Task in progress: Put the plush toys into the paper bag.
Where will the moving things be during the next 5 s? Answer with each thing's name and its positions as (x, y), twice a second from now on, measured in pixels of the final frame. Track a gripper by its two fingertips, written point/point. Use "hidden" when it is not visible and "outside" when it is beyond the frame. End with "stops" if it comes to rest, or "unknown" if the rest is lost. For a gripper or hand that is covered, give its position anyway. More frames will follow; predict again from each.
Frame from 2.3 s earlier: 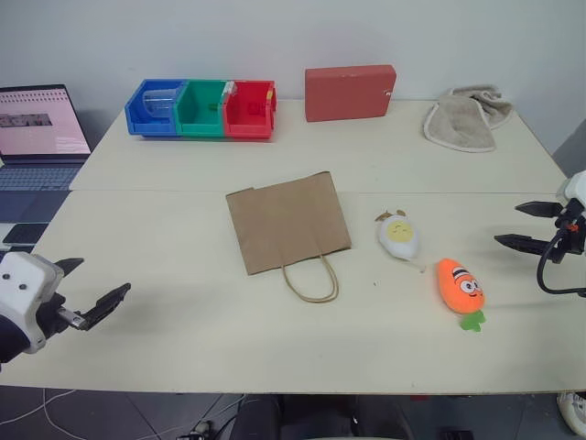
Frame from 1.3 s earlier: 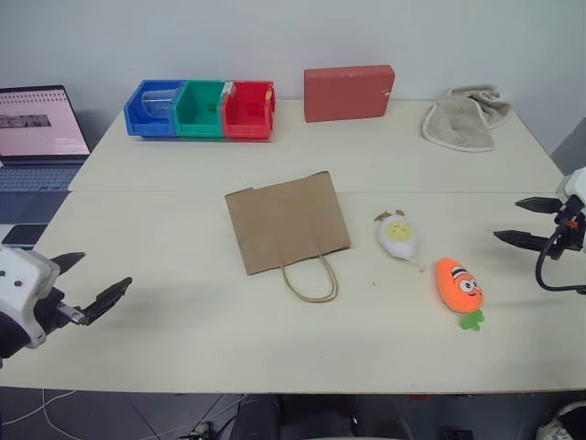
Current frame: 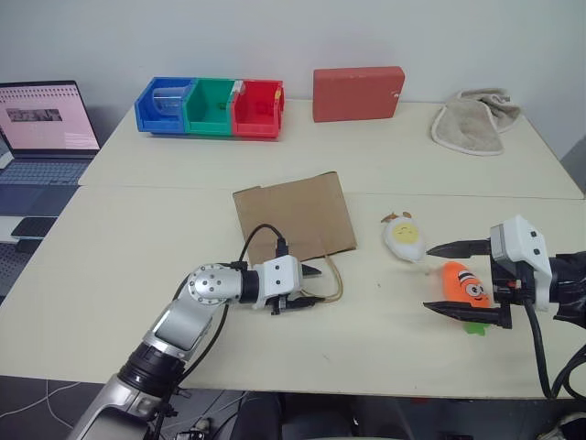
brown paper bag: (295, 223) (295, 223) (297, 219) (299, 215) (300, 214) (297, 204) (297, 210) (301, 215) stops
white and yellow egg plush: (403, 237) (403, 237) (403, 237) (403, 237) (403, 237) (403, 237) (403, 237) (403, 237) (403, 237) (400, 236) (385, 263)
left gripper: (321, 272)/(325, 299) (327, 276)/(330, 283) (334, 244)/(337, 248) (339, 223)/(343, 226) (337, 200)/(340, 204) (331, 133)/(334, 137) (333, 163)/(336, 167) (336, 203)/(340, 207) (337, 215)/(340, 219) (334, 215)/(337, 219) (331, 211)/(335, 215)
right gripper: (426, 252)/(423, 303) (429, 256)/(424, 295) (390, 259)/(387, 274) (335, 248)/(333, 252) (320, 243)/(317, 247) (317, 243)/(314, 247) (317, 244)/(315, 247) (329, 238)/(326, 241) (378, 239)/(371, 258) (407, 246)/(400, 261) (397, 272)/(398, 279)

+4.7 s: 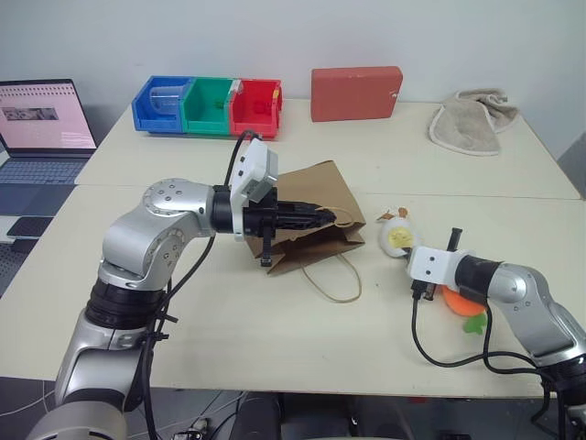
white and yellow egg plush: (398, 236) (375, 280) (320, 243) (303, 231) (301, 228) (300, 230) stops
orange carrot plush: (465, 295) (465, 295) (465, 295) (465, 295) (465, 295) (465, 295) (465, 295) (464, 294) (442, 285) (389, 266) (336, 248)
left gripper: (332, 214)/(336, 218) (331, 209)/(334, 213) (332, 204)/(336, 208) (335, 202)/(339, 205) (336, 202)/(340, 205) (338, 202)/(341, 205) (342, 207)/(345, 210) (345, 213)/(348, 217) (344, 211)/(348, 214) (341, 201)/(344, 205) (338, 192)/(341, 195)
right gripper: (407, 248)/(403, 254) (390, 288)/(396, 296) (327, 250)/(331, 258) (309, 236)/(310, 245) (310, 229)/(310, 254) (313, 225)/(312, 269) (394, 246)/(388, 294) (477, 267)/(458, 303) (456, 276)/(439, 302) (401, 261)/(393, 280) (346, 246)/(346, 257)

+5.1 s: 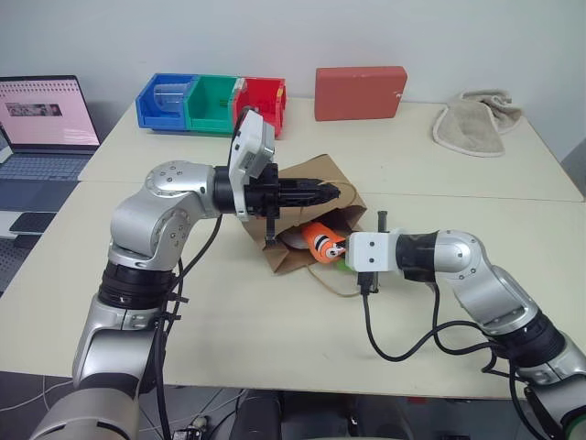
brown paper bag: (299, 213) (296, 212) (291, 211) (284, 212) (282, 214) (282, 214) (280, 214) (281, 214) (303, 210) (338, 208) (346, 216)
white and yellow egg plush: (297, 233) (290, 219) (286, 214) hidden hidden hidden hidden hidden hidden (331, 223) hidden
orange carrot plush: (325, 244) (316, 222) (310, 218) (310, 220) (312, 219) (315, 217) (314, 218) (316, 218) (336, 210) (365, 198) (365, 203)
left gripper: (337, 190)/(341, 193) (338, 190)/(342, 194) (339, 191)/(343, 195) (340, 192)/(343, 195) (340, 191)/(343, 195) (338, 191)/(342, 195) (337, 193)/(340, 196) (335, 193)/(339, 197) (337, 164)/(340, 167) (342, 122)/(345, 125) (340, 121)/(347, 132)
right gripper: (335, 243)/(337, 253) (322, 223)/(320, 233) (316, 217)/(311, 228) (316, 213)/(304, 232) (319, 210)/(303, 247) (334, 217)/(326, 261) (367, 236)/(356, 273) (350, 249)/(339, 263) (375, 226)/(372, 230) (412, 187)/(409, 191) (415, 175)/(412, 178)

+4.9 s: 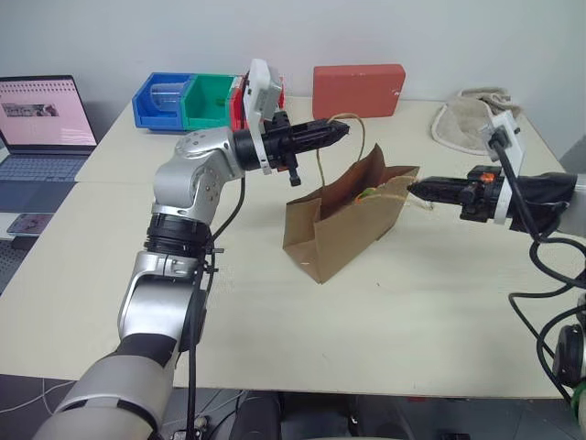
brown paper bag: (346, 216) (346, 216) (346, 216) (346, 216) (348, 216) (350, 217) (356, 221) (356, 227) (364, 237) (371, 246) (371, 244)
left gripper: (346, 125)/(350, 128) (314, 106)/(335, 147) (277, 172)/(292, 206) (291, 195)/(308, 230) (307, 203)/(328, 236) (323, 202)/(345, 228) (326, 216)/(332, 222) (321, 216)/(326, 222) (325, 221)/(329, 227) (322, 219)/(330, 236) (269, 223)/(276, 253)
right gripper: (409, 185)/(407, 189) (439, 132)/(435, 137) (450, 170)/(434, 219) (429, 201)/(420, 252) (415, 216)/(408, 272) (407, 212)/(400, 270) (401, 210)/(394, 270) (405, 210)/(394, 270) (445, 219)/(429, 276) (473, 227)/(454, 283) (483, 202)/(463, 253)

